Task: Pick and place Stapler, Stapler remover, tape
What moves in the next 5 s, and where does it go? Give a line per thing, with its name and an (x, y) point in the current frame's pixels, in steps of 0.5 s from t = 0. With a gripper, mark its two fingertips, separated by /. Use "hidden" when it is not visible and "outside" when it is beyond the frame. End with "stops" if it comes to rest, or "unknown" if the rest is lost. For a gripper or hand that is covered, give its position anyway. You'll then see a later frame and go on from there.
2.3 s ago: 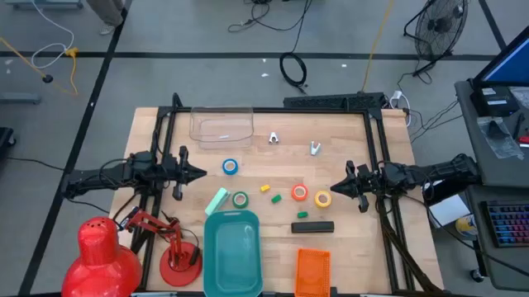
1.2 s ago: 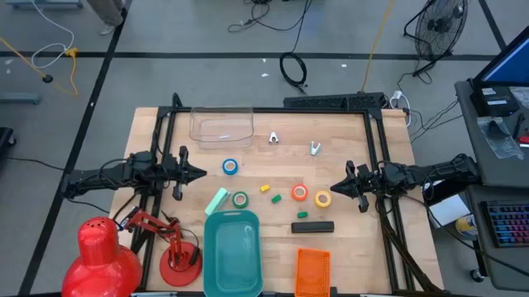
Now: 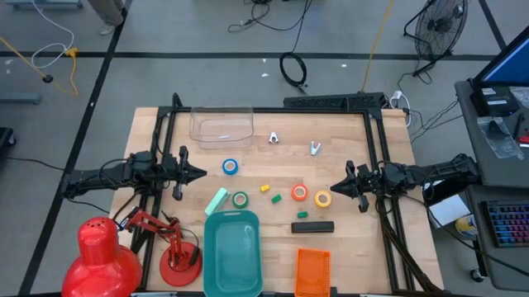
robot's left gripper: (207, 174)/(207, 175) (207, 174)/(207, 175) (207, 174)/(207, 175) (202, 158)/(202, 159) (178, 140)/(177, 140) (159, 147)/(157, 147) (207, 156)/(207, 157) (208, 152)/(208, 153) (208, 156)/(208, 157) (208, 159)/(208, 159) (208, 161)/(208, 162)
robot's right gripper: (329, 192)/(329, 191) (329, 192)/(329, 191) (329, 192)/(329, 191) (329, 190)/(329, 190) (333, 167)/(333, 167) (346, 148)/(346, 148) (347, 147)/(347, 147) (331, 160)/(331, 160) (294, 187)/(292, 184) (293, 213)/(292, 201) (318, 235)/(317, 223)

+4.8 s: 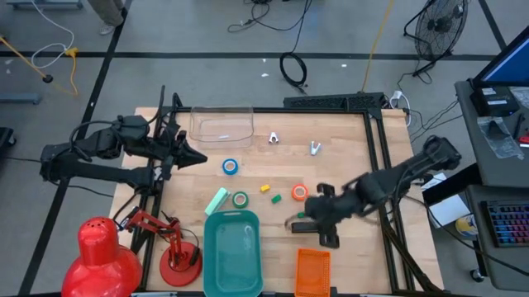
black stapler: (312, 227) (312, 227) (312, 226) (301, 222) (283, 214) (265, 212) (247, 220) (231, 233) (229, 240) (233, 240) (239, 237)
robot's left gripper: (208, 159)/(208, 160) (208, 161)/(208, 162) (207, 166)/(207, 167) (208, 165)/(207, 166) (209, 162)/(209, 163) (212, 157)/(212, 158) (204, 145)/(204, 146) (205, 156)/(205, 157) (204, 166)/(204, 167) (200, 176)/(200, 177) (192, 173)/(191, 174)
robot's right gripper: (312, 230)/(312, 219) (314, 236)/(313, 225) (315, 229)/(314, 219) (317, 230)/(317, 223) (303, 221)/(305, 214) (264, 220)/(265, 212) (254, 223)/(256, 215) (238, 237)/(238, 229) (235, 246)/(236, 238) (234, 231)/(236, 224) (243, 237)/(245, 229)

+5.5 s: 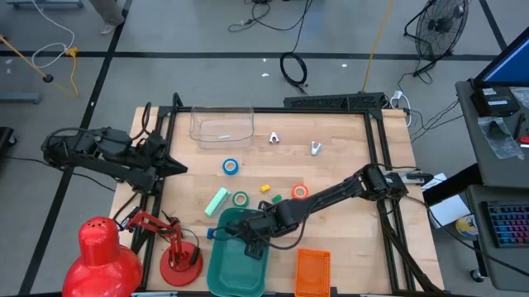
black stapler: (245, 234) (247, 233) (249, 236) (249, 236) (239, 244) (235, 242) (242, 241) (247, 240) (246, 252) (245, 259) (245, 259)
robot's right gripper: (248, 239)/(251, 230) (244, 239)/(246, 231) (250, 243)/(251, 234) (249, 239)/(251, 232) (237, 247)/(238, 240) (233, 242)/(235, 234) (239, 244)/(241, 235) (243, 240)/(247, 235) (237, 250)/(243, 245) (220, 250)/(225, 243) (234, 224)/(234, 224)

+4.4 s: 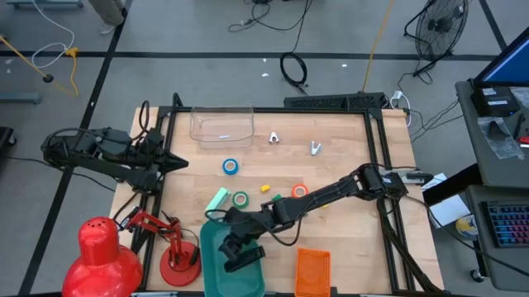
robot's left gripper: (191, 165)/(191, 166) (191, 165)/(191, 166) (201, 182)/(201, 183) (216, 224)/(216, 225) (229, 221)/(229, 223) (239, 215)/(239, 216) (244, 215)/(244, 217) (245, 213)/(245, 214) (241, 229)/(241, 230) (220, 208)/(220, 210) (224, 219)/(224, 223)
robot's right gripper: (220, 250)/(225, 243) (234, 232)/(236, 229) (234, 202)/(234, 202) (245, 207)/(245, 207) (249, 210)/(249, 210) (248, 206)/(248, 206) (248, 206)/(248, 206) (253, 204)/(253, 204) (278, 208)/(278, 208) (272, 221)/(272, 221) (268, 227)/(268, 227)

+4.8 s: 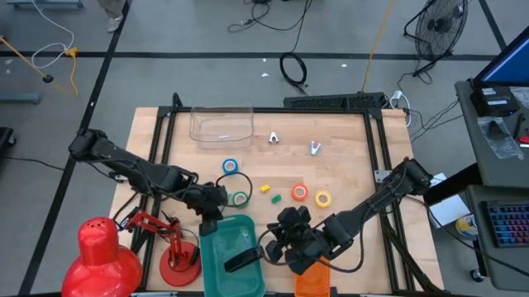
black stapler: (245, 259) (242, 252) (242, 253) (242, 254) (242, 254) (249, 253) (255, 252) (258, 251) (260, 251) (262, 251) (263, 255)
teal plastic bin: (231, 258) (231, 253) (231, 254) (231, 254) (231, 254) (237, 253) (243, 251) (248, 250) (251, 250) (255, 249) (257, 251)
robot's left gripper: (223, 218)/(223, 220) (227, 220)/(228, 226) (224, 212)/(224, 212) (219, 204)/(219, 213) (220, 211)/(219, 221) (223, 216)/(223, 223) (236, 216)/(236, 216) (245, 211)/(245, 211) (260, 209)/(260, 209) stops
robot's right gripper: (269, 226)/(269, 226) (268, 226)/(268, 226) (265, 223)/(265, 223) (262, 219)/(262, 219) stops

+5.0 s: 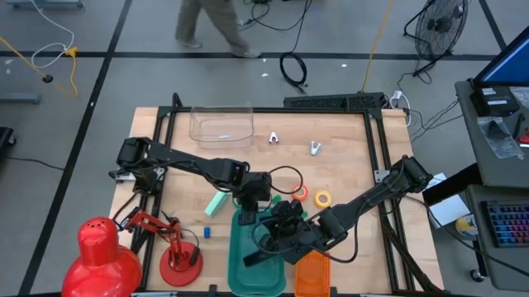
black stapler: (263, 255) (262, 252) (263, 252) (263, 252) (263, 252) (263, 250) (263, 244) (262, 228) (269, 223) stops
teal plastic bin: (257, 251) (257, 249) (257, 249) (257, 249) (257, 249) (258, 247) (259, 245) (260, 243) (260, 243) (260, 243) (260, 237)
robot's left gripper: (258, 211)/(258, 212) (259, 193)/(259, 200) (242, 201)/(242, 209) (232, 210)/(235, 218) (227, 201)/(231, 208) (213, 162)/(218, 169) (203, 159)/(208, 165) (207, 178)/(212, 183) (205, 170)/(210, 175) (196, 159)/(200, 165) (189, 150)/(192, 156)
robot's right gripper: (261, 219)/(261, 219) (260, 226)/(261, 225) (263, 249)/(264, 239) (273, 249)/(271, 234) (273, 257)/(270, 243) (271, 252)/(270, 239) (272, 247)/(272, 241) (269, 234)/(272, 228) (272, 234)/(276, 229) (265, 234)/(271, 232) (263, 235)/(272, 232)

